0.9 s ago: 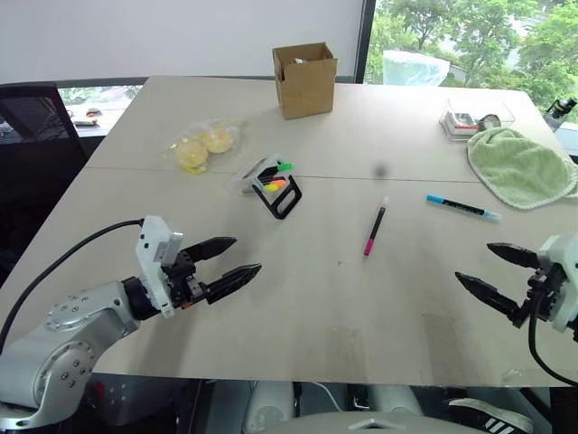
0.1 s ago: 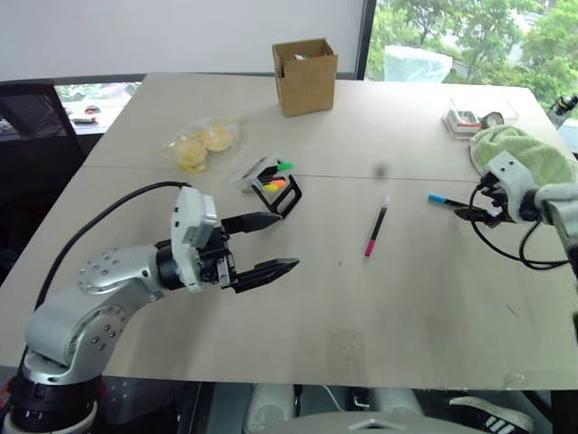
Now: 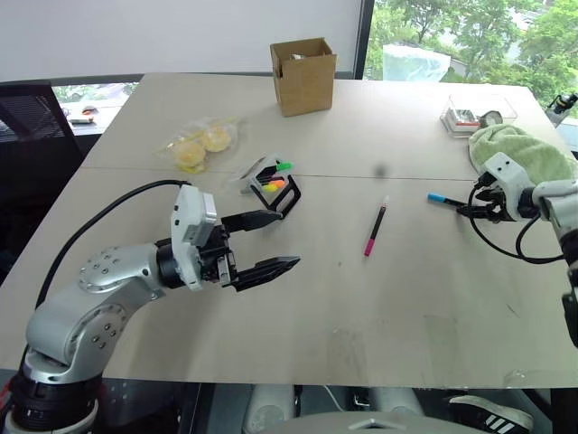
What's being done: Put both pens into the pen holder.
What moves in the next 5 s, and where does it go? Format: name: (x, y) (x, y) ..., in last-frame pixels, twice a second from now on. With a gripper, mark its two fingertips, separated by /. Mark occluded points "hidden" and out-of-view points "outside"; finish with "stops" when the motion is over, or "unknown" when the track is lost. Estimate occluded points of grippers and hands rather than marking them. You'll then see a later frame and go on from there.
black pen with blue caps: (463, 206) (446, 195) (385, 203) (346, 187) (309, 160) (286, 156) (273, 168) (260, 176) (259, 177) (256, 177) hidden
left gripper: (283, 215)/(301, 259) (325, 191)/(348, 203) (367, 176)/(379, 177) (352, 160)/(358, 161) (329, 132)/(334, 137) (314, 131)/(317, 138) (298, 158)/(306, 173) (281, 203)/(302, 239) (283, 203)/(307, 236) (317, 190)/(340, 194) (320, 197)/(345, 205)
right gripper: (467, 203)/(456, 211) (450, 199)/(445, 203) (388, 211)/(384, 216) (392, 197)/(372, 220) (397, 191)/(375, 231) (393, 189)/(374, 239) (388, 196)/(367, 234) (383, 224)/(358, 225) (380, 230)/(367, 227) (365, 231)/(358, 234) (375, 233)/(368, 237)

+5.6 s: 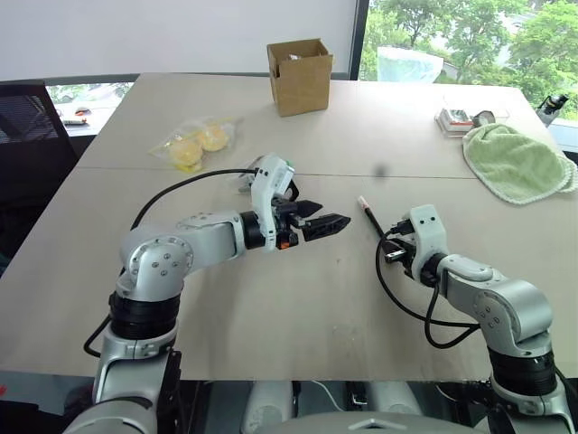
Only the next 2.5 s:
black pen with pink caps: (377, 227) (359, 214) (341, 215) (317, 177) (285, 132) hidden
left gripper: (323, 206)/(351, 219) (344, 203)/(358, 206) (351, 185)/(359, 187) (333, 150)/(339, 156) (306, 108)/(312, 119) (299, 136)/(305, 146)
right gripper: (387, 235)/(380, 241) (369, 233)/(363, 237) (355, 241)/(350, 245) (376, 218)/(363, 240) (403, 191)/(379, 234) (400, 195)/(378, 241)

